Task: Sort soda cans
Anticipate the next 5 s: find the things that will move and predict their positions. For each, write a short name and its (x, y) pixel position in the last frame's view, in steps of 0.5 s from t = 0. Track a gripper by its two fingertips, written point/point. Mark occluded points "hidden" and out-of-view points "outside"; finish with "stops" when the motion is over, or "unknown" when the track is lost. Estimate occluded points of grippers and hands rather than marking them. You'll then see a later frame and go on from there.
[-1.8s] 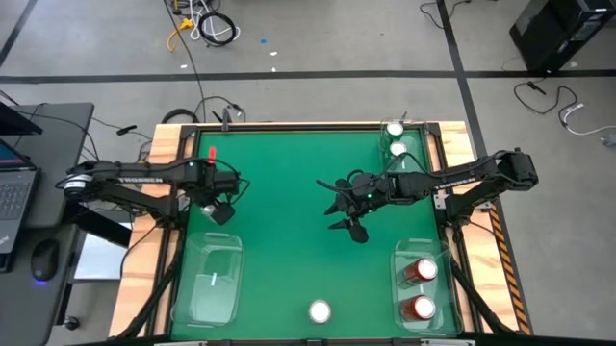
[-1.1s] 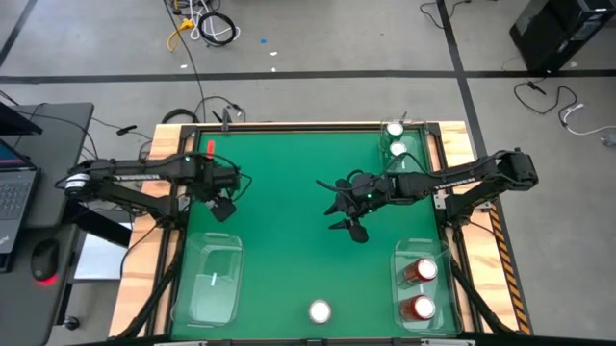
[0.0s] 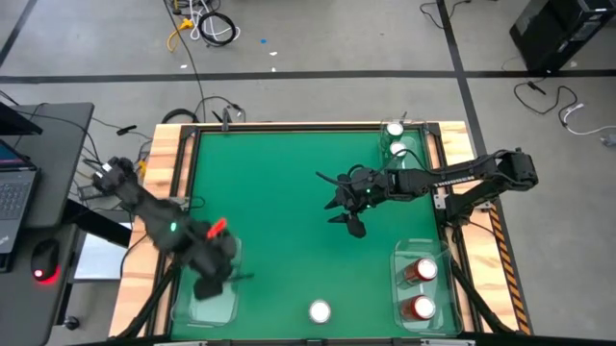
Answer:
silver soda can: (227, 252) hidden hidden hidden hidden hidden hidden hidden hidden (216, 297) (216, 297)
robot's left gripper: (212, 257)/(215, 279) (204, 288)/(209, 310) (212, 291)/(217, 313) (206, 288)/(212, 309) (207, 287)/(214, 311) (204, 286)/(211, 311) (206, 272)/(214, 299) (241, 256)/(247, 285) (264, 260)/(266, 288) (280, 263)/(278, 287) (285, 262)/(280, 282)
robot's right gripper: (327, 221)/(325, 209) (326, 220)/(325, 208) (327, 221)/(325, 209) (327, 221)/(325, 209) (327, 221)/(325, 209) (326, 221)/(324, 208) (326, 222)/(324, 207) (327, 226)/(324, 210) (325, 232)/(321, 216) (334, 260)/(329, 244) (338, 290)/(333, 266)

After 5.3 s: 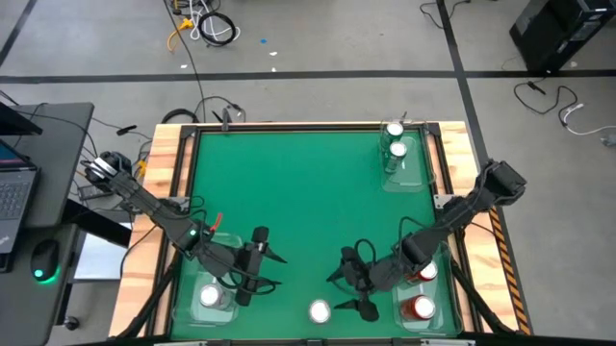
silver soda can: (320, 311) (320, 311) (320, 311) (320, 311) (317, 310) (311, 299) (296, 272) (270, 247) (235, 238) (223, 245) (225, 246)
robot's left gripper: (287, 263)/(282, 283) (290, 264)/(285, 285) (290, 265)/(285, 286) (290, 263)/(286, 284) (290, 263)/(286, 283) (284, 265)/(281, 283) (249, 273)/(249, 278) (222, 283)/(222, 283) (209, 281)/(209, 281) stops
robot's right gripper: (334, 308)/(328, 282) (326, 327)/(319, 300) (323, 327)/(317, 299) (322, 326)/(316, 299) (322, 327)/(315, 302) (314, 313)/(309, 292) (298, 282)/(294, 260) (276, 255)/(273, 232) (235, 249)/(232, 226) (220, 256)/(217, 236) (223, 253)/(220, 233)

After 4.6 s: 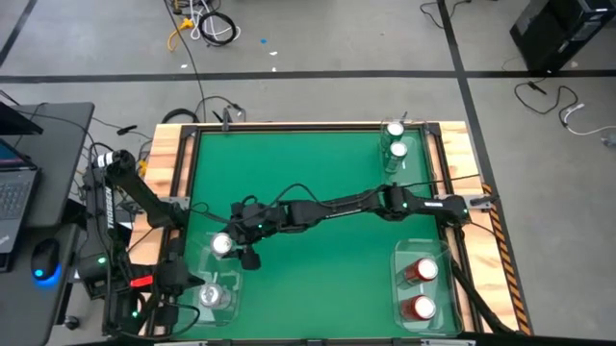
silver soda can: (216, 297) (216, 295) (216, 291) (216, 291) (216, 291) (216, 291) (216, 291) (216, 291) (221, 282) (218, 284) (218, 285)
silver soda can: (222, 246) (226, 246) (219, 246) (215, 260) (218, 265) (216, 263) (216, 263) (217, 263) (224, 256) stops
robot's left gripper: (204, 283)/(204, 283) (205, 282)/(205, 282) (205, 282)/(205, 282) (205, 283)/(205, 283) (208, 275)/(208, 275) (200, 279)/(200, 279) (189, 286)/(189, 286) (191, 285)/(191, 285) (206, 272)/(206, 272) (206, 278)/(206, 278) (199, 273)/(199, 273)
robot's right gripper: (221, 256)/(218, 236) (224, 254)/(222, 235) (224, 253)/(222, 230) (224, 253)/(222, 233) (244, 255)/(239, 240) (298, 248)/(294, 240) (304, 243)/(304, 243) (310, 233)/(310, 233) (315, 230)/(315, 230) (308, 229)/(308, 229) (304, 230)/(304, 229)

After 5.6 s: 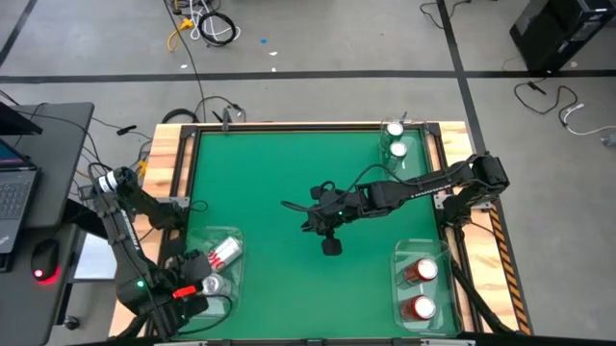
robot's left gripper: (201, 266)/(204, 276) (210, 267)/(218, 284) (185, 289)/(188, 295) (190, 284)/(190, 284) (197, 275)/(197, 276) (199, 274)/(199, 274) (202, 272)/(202, 273) stops
robot's right gripper: (303, 231)/(302, 228) (303, 236)/(303, 233) (283, 258)/(282, 254) (250, 252)/(251, 241) (240, 237)/(244, 222) (237, 234)/(242, 222) (243, 247)/(243, 234) (252, 289)/(243, 276) (244, 270)/(238, 255) (245, 272)/(239, 259) (242, 273)/(236, 260)

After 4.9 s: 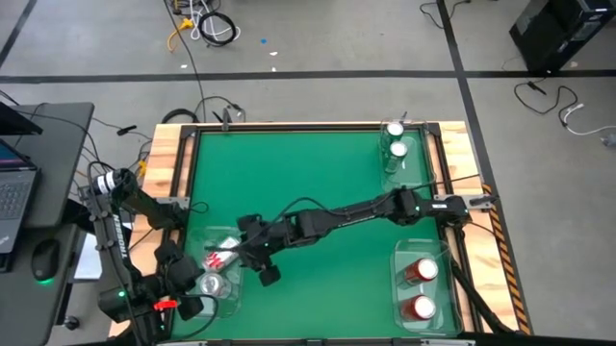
silver soda can: (216, 286) (216, 286) (216, 285) (218, 279) (230, 265) (261, 246) (277, 240) (276, 236) stops
silver soda can: (222, 255) (223, 253) (223, 253) (229, 249) (244, 237) (274, 220) (285, 215) (283, 207) stops
clear plastic container: (211, 272) (211, 272) (212, 271) (216, 264) (231, 251) (265, 232) (278, 223) (274, 218) stops
robot's right gripper: (239, 267)/(234, 255) (245, 280)/(238, 269) (245, 281)/(238, 273) (243, 275)/(241, 273) (255, 262)/(255, 262) (292, 245)/(291, 244) (303, 238)/(303, 238) (296, 235)/(294, 233) (287, 225)/(280, 213) (276, 220)/(270, 204) (284, 220)/(278, 200)

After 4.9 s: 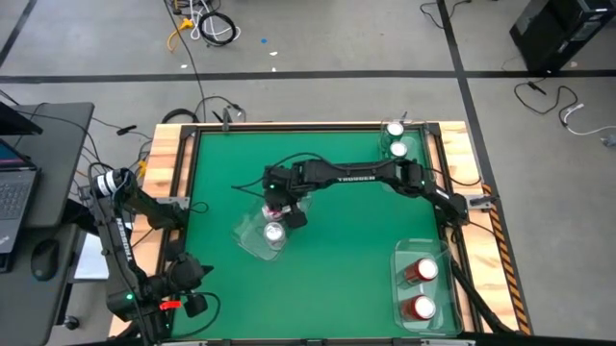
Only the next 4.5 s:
robot's left gripper: (213, 268)/(213, 268) (213, 268)/(213, 268) (213, 268)/(213, 268) (215, 269)/(215, 269) (227, 252)/(227, 252) (230, 222)/(230, 222) (242, 207)/(242, 207) (252, 205)/(252, 205) (260, 215)/(260, 215) (266, 214)/(266, 214)
robot's right gripper: (282, 217)/(276, 198) (285, 220)/(280, 202) (280, 214)/(276, 202) (276, 204)/(274, 199) (298, 208)/(297, 205) (310, 204)/(310, 204) (317, 208)/(317, 208) (326, 207)/(326, 207) (324, 205)/(324, 205) (314, 193)/(314, 193)

